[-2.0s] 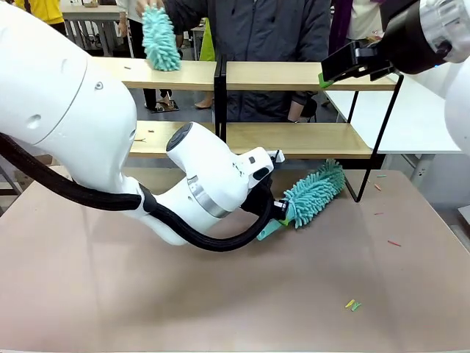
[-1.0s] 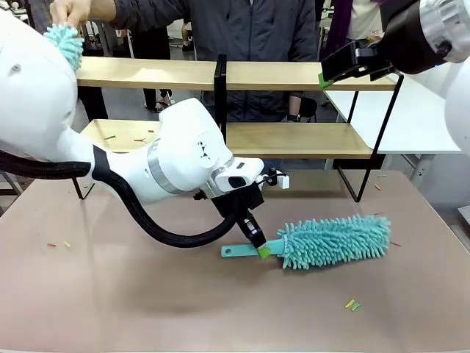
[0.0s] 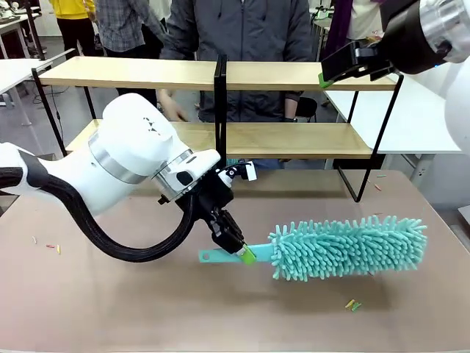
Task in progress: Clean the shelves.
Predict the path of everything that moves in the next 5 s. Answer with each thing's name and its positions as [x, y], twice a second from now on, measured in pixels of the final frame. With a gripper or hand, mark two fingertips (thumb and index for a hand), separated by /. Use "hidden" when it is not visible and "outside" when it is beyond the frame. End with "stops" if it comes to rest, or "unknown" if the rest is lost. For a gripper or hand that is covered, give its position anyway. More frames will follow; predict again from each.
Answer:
teal microfiber duster: [316, 249] [242, 211] [104, 107] hidden hidden hidden hidden [99, 143] [113, 153] [126, 145] [115, 145]
teal microfiber duster: [226, 153] hidden hidden [211, 153] [226, 154] stops
left gripper: [252, 262]/[249, 249] [177, 244]/[173, 232] [57, 170]/[52, 159] outside outside outside outside [46, 181]/[44, 189] [84, 177]/[80, 182] [111, 166]/[105, 170] [103, 165]/[97, 168]
hand on the left: [187, 120]/[178, 126] [198, 156]/[193, 159] [208, 163]/[203, 167] [210, 139]/[205, 145] [218, 131]/[214, 139] outside outside outside outside outside outside

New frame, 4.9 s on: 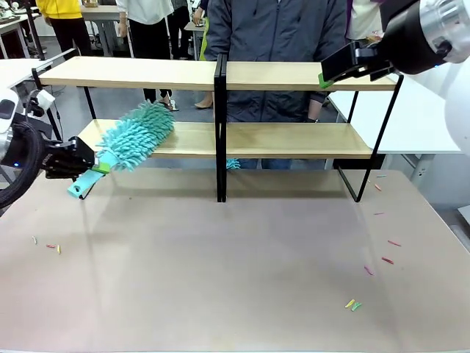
teal microfiber duster: [123, 149] [83, 129] [83, 133] [92, 126] [95, 158] [69, 136] hidden hidden hidden [68, 131] [87, 150]
left gripper: [109, 168]/[104, 171] [77, 151]/[69, 152] [81, 156]/[71, 157] [88, 142]/[80, 145] [62, 179]/[57, 178] outside outside outside outside [19, 172]/[16, 178] [45, 180]/[42, 187]

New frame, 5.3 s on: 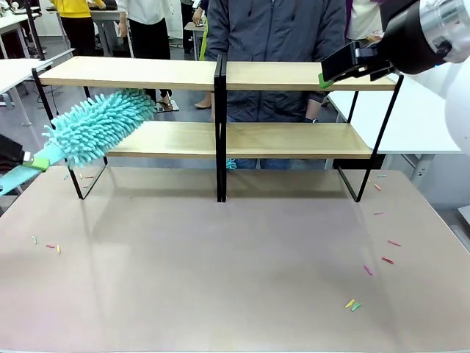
teal microfiber duster: [79, 140] [99, 135] [103, 135] [92, 130] [88, 136] [94, 143] [78, 140] [55, 135] [75, 148] [93, 158] [76, 135]
left gripper: [48, 164]/[45, 171] [84, 155]/[79, 160] [89, 155]/[83, 160] [81, 148]/[75, 152] [81, 156]/[74, 158] [87, 164]/[78, 166] [72, 163]/[64, 165] [52, 160]/[44, 162] [66, 171]/[59, 170] [64, 179]/[59, 176] outside

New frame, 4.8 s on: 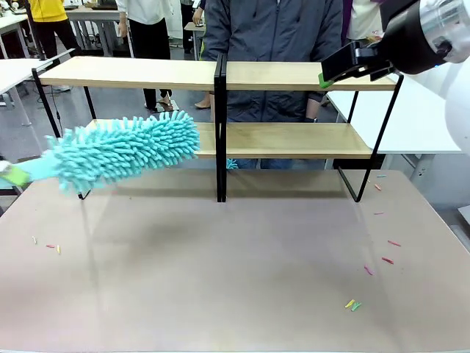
teal microfiber duster: [95, 156] [66, 125] hidden hidden hidden [41, 101] [64, 206] [88, 225] [104, 210] [106, 228] [112, 240]
teal microfiber duster: [229, 154] [234, 155] [241, 156] [235, 155] stops
left gripper: [28, 179]/[23, 173] outside outside outside outside outside outside outside [51, 220]/[48, 207] [53, 231]/[53, 218] [32, 230]/[45, 213]
right gripper: [321, 76]/[323, 86] [321, 76]/[323, 86] [321, 76]/[323, 86] [321, 76]/[323, 86] [321, 76]/[323, 86] [342, 110]/[348, 126] [414, 146]/[430, 180] [412, 186]/[433, 230] [380, 212]/[401, 259] [374, 216]/[395, 262] [375, 205]/[393, 252]

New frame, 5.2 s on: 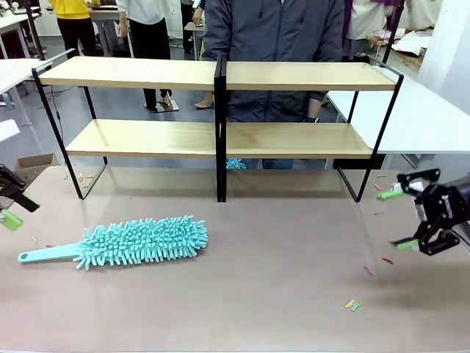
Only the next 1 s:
right gripper: [377, 197]/[393, 245] [387, 179]/[396, 229] [397, 160]/[398, 214]

